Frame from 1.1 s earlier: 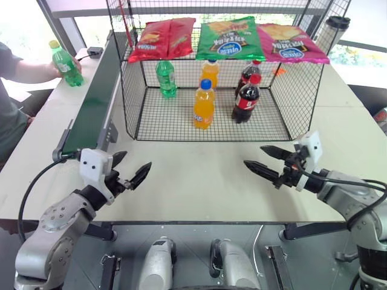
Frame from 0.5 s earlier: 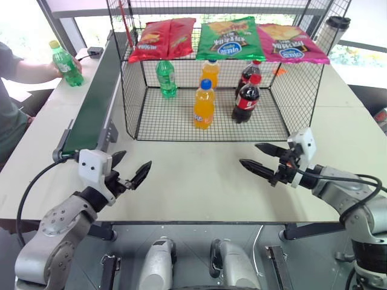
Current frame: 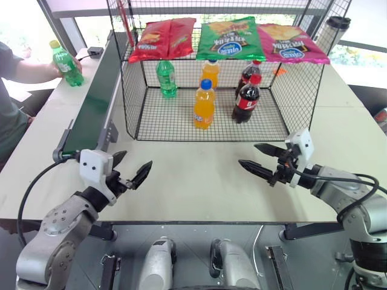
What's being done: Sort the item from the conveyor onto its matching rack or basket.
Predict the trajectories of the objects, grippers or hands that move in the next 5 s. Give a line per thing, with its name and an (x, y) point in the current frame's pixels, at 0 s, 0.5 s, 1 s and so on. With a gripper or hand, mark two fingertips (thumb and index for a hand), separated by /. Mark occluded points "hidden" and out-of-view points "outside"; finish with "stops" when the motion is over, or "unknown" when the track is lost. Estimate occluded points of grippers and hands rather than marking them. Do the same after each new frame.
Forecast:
green soda bottle with yellow cap: (67, 64) (71, 48) (106, 22) (106, 35) (100, 49) (91, 66) (83, 83) (74, 101) (78, 111) (115, 105) (153, 99)
left gripper: (127, 151)/(152, 161) (129, 150)/(155, 160) (129, 150)/(155, 159) (110, 144)/(139, 153) (39, 115)/(79, 121) (42, 118)/(76, 120) (48, 115)/(81, 117) (53, 113)/(85, 114) (66, 112)/(96, 113) (104, 108)/(131, 109) (142, 103)/(166, 104)
right gripper: (254, 146)/(238, 161) (254, 145)/(238, 160) (253, 144)/(237, 160) (249, 143)/(234, 159) (230, 134)/(219, 157) (222, 134)/(211, 157) (225, 134)/(212, 156) (227, 134)/(213, 155) (230, 132)/(216, 152) (240, 128)/(223, 147) (249, 123)/(230, 141)
human hand: (61, 70)/(79, 62) (67, 53)/(79, 43) (97, 27)/(100, 12) (69, 46)/(70, 36) (30, 123)/(38, 122) outside outside outside outside outside outside

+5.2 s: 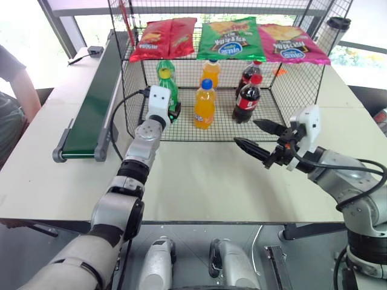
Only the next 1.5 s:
green soda bottle with yellow cap: (167, 96) (164, 101) stops
left gripper: (157, 101)/(180, 103) (150, 103)/(177, 107) (142, 103)/(174, 108) (139, 109)/(174, 114)

